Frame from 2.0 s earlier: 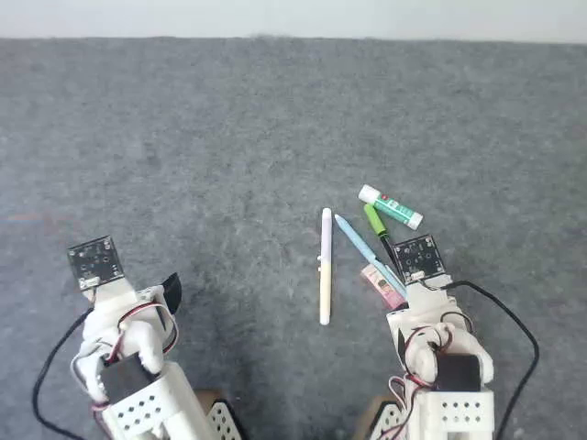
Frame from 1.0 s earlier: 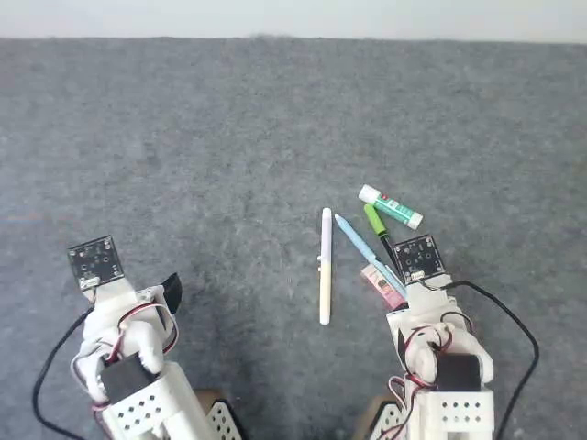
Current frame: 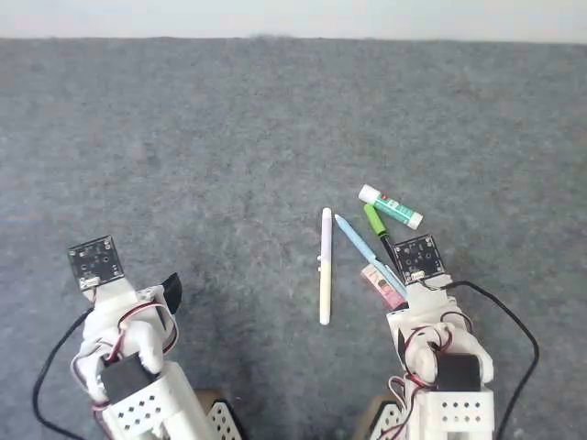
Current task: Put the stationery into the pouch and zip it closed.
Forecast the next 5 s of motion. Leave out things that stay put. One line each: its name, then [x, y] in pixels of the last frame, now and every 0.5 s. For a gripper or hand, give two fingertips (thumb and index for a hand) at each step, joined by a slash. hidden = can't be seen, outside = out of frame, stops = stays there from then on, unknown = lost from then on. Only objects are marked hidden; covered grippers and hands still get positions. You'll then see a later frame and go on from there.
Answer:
blue mesh zipper pouch: hidden hidden hidden hidden [220, 227] [262, 197] [272, 190] stops
left gripper: [115, 273]/[176, 272] [115, 273]/[176, 272] [115, 273]/[176, 272] [115, 273]/[176, 272] [115, 273]/[176, 272] [115, 273]/[176, 272] [115, 273]/[176, 272] [115, 273]/[176, 272] [115, 273]/[176, 272] [114, 271]/[175, 270] [107, 263]/[162, 259]
right gripper: [404, 291]/[414, 288] [404, 291]/[414, 288] [404, 291]/[414, 288] [404, 291]/[414, 288] [404, 291]/[414, 288] [404, 291]/[414, 288] [404, 291]/[414, 288] [404, 291]/[414, 288] [404, 291]/[414, 288] [398, 280]/[409, 276] [365, 276]/[376, 270]
human hand: outside outside outside outside [196, 293]/[165, 290] [246, 297]/[223, 248] [69, 305]/[48, 286] outside outside outside outside

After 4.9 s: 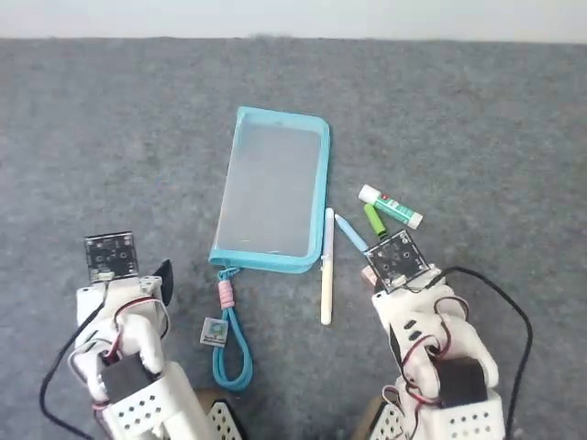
blue mesh zipper pouch: [272, 190] [272, 190] [272, 190] [272, 190] [272, 190] [300, 177] [330, 163] [324, 188] [320, 187] [321, 194] [316, 190]
left gripper: [114, 262]/[169, 258] [81, 268]/[136, 261] [64, 278]/[114, 270] [47, 289]/[92, 278] [44, 291]/[87, 280] [61, 287]/[105, 279] [79, 282]/[124, 278] [138, 232]/[207, 246] [177, 219]/[262, 243] [191, 225]/[277, 254] [204, 231]/[287, 263]
right gripper: [380, 280]/[391, 274] [305, 264]/[319, 253] [263, 280]/[283, 266] [221, 296]/[247, 278] [218, 307]/[242, 294] [274, 271]/[290, 262] [333, 232]/[341, 226] [320, 260]/[326, 254] [309, 260]/[316, 254] [312, 257]/[318, 251] [305, 252]/[311, 247]

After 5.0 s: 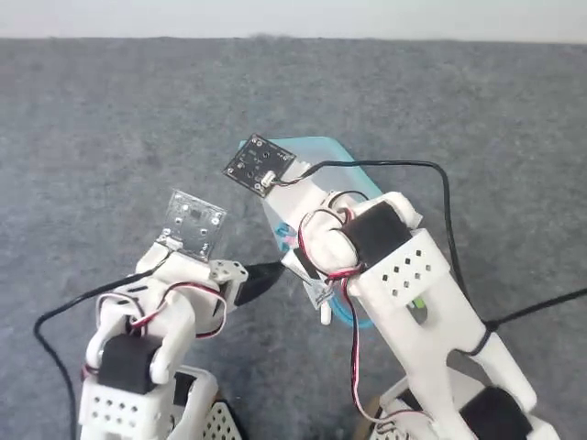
blue mesh zipper pouch: [316, 190] [316, 190] [316, 190] [304, 181] [312, 181] [331, 186] [323, 185] [314, 184] [313, 183] [318, 184] [323, 186]
left gripper: [204, 231]/[287, 263] [204, 224]/[292, 250] [204, 221]/[288, 243] [185, 207]/[265, 225] [182, 196]/[260, 212] [185, 199]/[263, 216] [207, 213]/[286, 238] [198, 208]/[281, 229] [194, 206]/[277, 224] [194, 205]/[275, 222] [194, 204]/[272, 219]
right gripper: [305, 252]/[311, 247] [305, 253]/[312, 247] [302, 252]/[308, 246] [296, 261]/[303, 256] [326, 251]/[333, 245] [347, 238]/[354, 232] [327, 234]/[333, 229] [312, 240]/[318, 235] [310, 243]/[316, 238] [325, 254]/[332, 248] [345, 266]/[351, 260]

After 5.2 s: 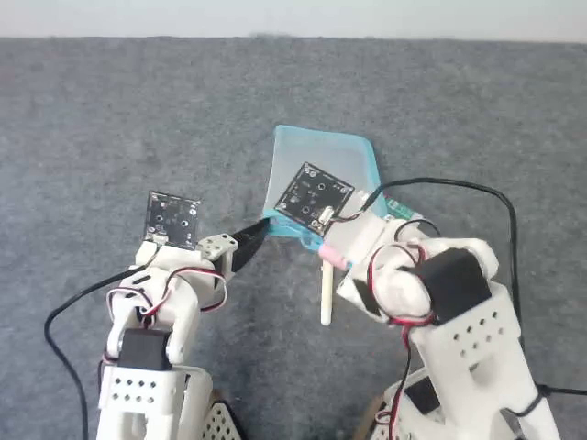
blue mesh zipper pouch: [325, 186] [352, 199] [348, 191] [336, 193] [327, 199] [321, 207] [307, 206] [276, 195] [257, 187] stops
left gripper: [194, 203]/[271, 218] [196, 207]/[272, 221] [213, 219]/[291, 241] [207, 215]/[286, 235] [197, 207]/[271, 223] [198, 209]/[261, 221] [202, 210]/[241, 217] [197, 210]/[212, 214] [182, 206]/[195, 211] stops
right gripper: [352, 270]/[359, 265] [363, 269]/[369, 263] [348, 243]/[354, 238] [321, 245]/[327, 240] [307, 250]/[314, 244] [293, 261]/[299, 256] [287, 267]/[294, 261] [311, 263]/[318, 257] [352, 251]/[358, 244] [365, 245]/[371, 239] [363, 256]/[379, 244]

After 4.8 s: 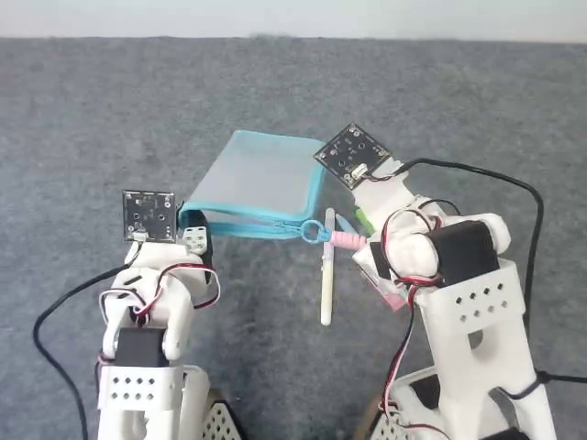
blue mesh zipper pouch: [257, 186] [257, 188] [236, 180] [223, 176] [223, 176] [223, 176] [223, 176] [223, 176] [233, 172] stops
green and black marker: [391, 259] hidden hidden [391, 259] [389, 260] [396, 257] [402, 255] [410, 254] [411, 252] [348, 253] [304, 250]
green and white glue stick: hidden [388, 212] [388, 212] [388, 212] [388, 212] [388, 212] [388, 212] [389, 210] hidden [411, 185] [411, 185]
left gripper: [182, 206]/[195, 211] [182, 208]/[195, 213] [168, 209]/[180, 212] [160, 209]/[172, 211] [160, 209]/[172, 211] [160, 209]/[172, 211] [160, 209]/[172, 211] [160, 209]/[172, 211] [174, 206]/[186, 209] stops
right gripper: [371, 247]/[377, 240] [351, 270]/[382, 249] [372, 257]/[404, 240] [384, 254]/[416, 241] [382, 262]/[412, 251] [393, 262]/[419, 253] [406, 263]/[427, 255] [418, 266]/[428, 259] [416, 265]/[425, 259] [353, 266]/[361, 259] [309, 260]/[317, 253]

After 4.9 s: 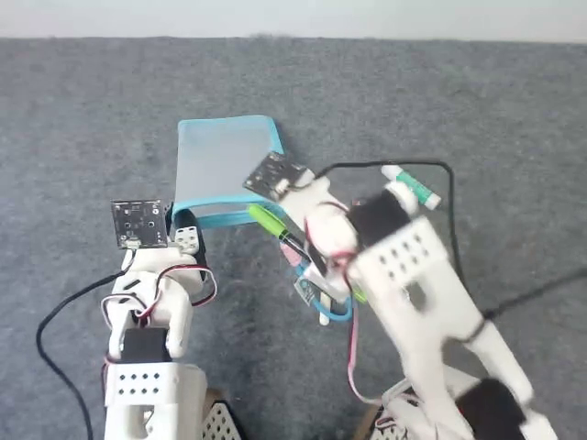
green and black marker: [307, 254] [291, 232] [263, 196] [236, 166] [227, 159] stops
pink eraser: hidden [383, 287] [383, 287] [383, 287] [383, 287] [383, 287] [383, 287] [382, 289] [379, 293] [376, 297] [376, 297]
left gripper: [172, 205]/[184, 209] [191, 207]/[203, 212] [204, 210]/[217, 215] [195, 210]/[208, 215] [186, 210]/[199, 214] stops
right gripper: [313, 265]/[320, 258] [296, 243]/[304, 236] [269, 211]/[284, 200] [304, 187]/[327, 173] [345, 200]/[371, 187] [360, 232]/[386, 220] [375, 265]/[401, 253] [381, 279]/[406, 268] [382, 282]/[404, 273] [383, 285]/[402, 277] [377, 286]/[392, 278]

